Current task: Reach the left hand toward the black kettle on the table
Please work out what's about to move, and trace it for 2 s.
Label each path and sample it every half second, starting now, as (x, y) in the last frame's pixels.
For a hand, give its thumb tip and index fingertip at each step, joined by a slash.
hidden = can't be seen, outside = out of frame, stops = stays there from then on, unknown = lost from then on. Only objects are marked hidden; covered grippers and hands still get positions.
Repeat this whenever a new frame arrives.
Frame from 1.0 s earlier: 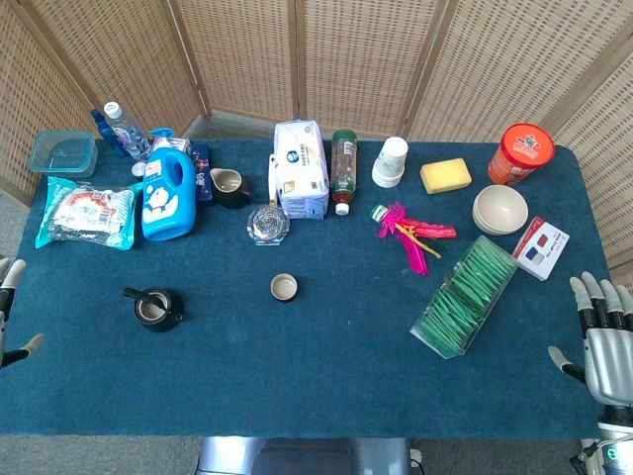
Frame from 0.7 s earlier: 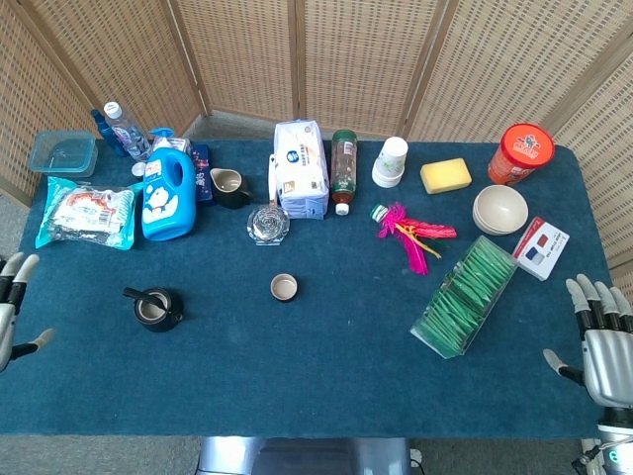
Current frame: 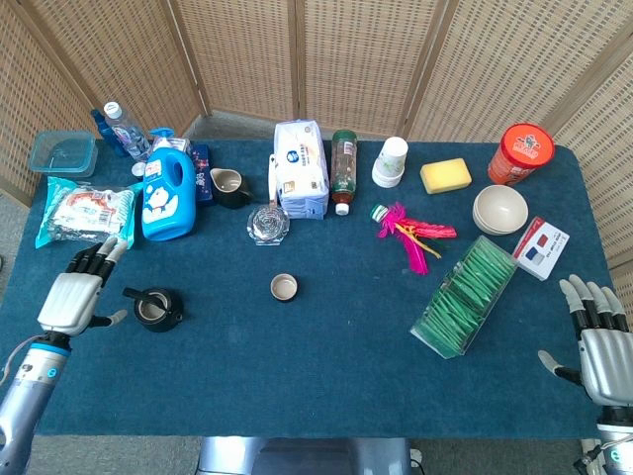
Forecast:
black kettle with side handle: (157, 309) (157, 309) (158, 311) (167, 304) (197, 281)
left robot hand: (125, 313)/(125, 242) (151, 308)/(158, 234) (153, 303)/(163, 285) (168, 292)/(167, 280) (198, 275)/(198, 265)
right robot hand: (541, 353)/(563, 282) (529, 355)/(550, 284) stops

